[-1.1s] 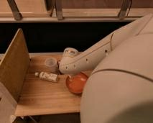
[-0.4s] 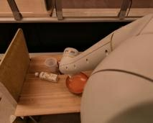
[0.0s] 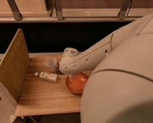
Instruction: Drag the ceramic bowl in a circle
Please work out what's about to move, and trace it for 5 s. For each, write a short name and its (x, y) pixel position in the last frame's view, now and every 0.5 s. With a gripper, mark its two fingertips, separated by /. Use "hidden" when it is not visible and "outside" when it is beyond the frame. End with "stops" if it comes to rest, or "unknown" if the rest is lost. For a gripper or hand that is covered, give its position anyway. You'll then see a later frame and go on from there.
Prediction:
robot's right gripper: (72, 76)/(83, 69) (72, 77)/(83, 69) (71, 77)/(82, 70) (71, 76)/(83, 76) (82, 80)/(92, 85) (81, 79)/(91, 83) (83, 80)/(94, 84) (83, 83)/(94, 87) (83, 87)/(90, 89) (87, 85)/(88, 85) (83, 82)/(84, 82)

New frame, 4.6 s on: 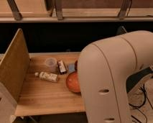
orange ceramic bowl: (77, 82) (74, 85) (71, 88) (68, 90) hidden hidden (62, 87) (71, 91) (76, 83) (68, 82) (68, 86)
white plastic bottle: (47, 77) (46, 77) (45, 77) (44, 77) (44, 77) (43, 77) stops
robot's right gripper: (87, 84)/(88, 84) (81, 82)/(82, 82) (72, 85)/(73, 85) (81, 89)/(81, 89) (83, 80)/(84, 80) (75, 79)/(76, 79) (69, 86)/(70, 86) (81, 89)/(82, 89) (85, 80)/(86, 80) (73, 80)/(79, 81) (71, 83)/(85, 86)

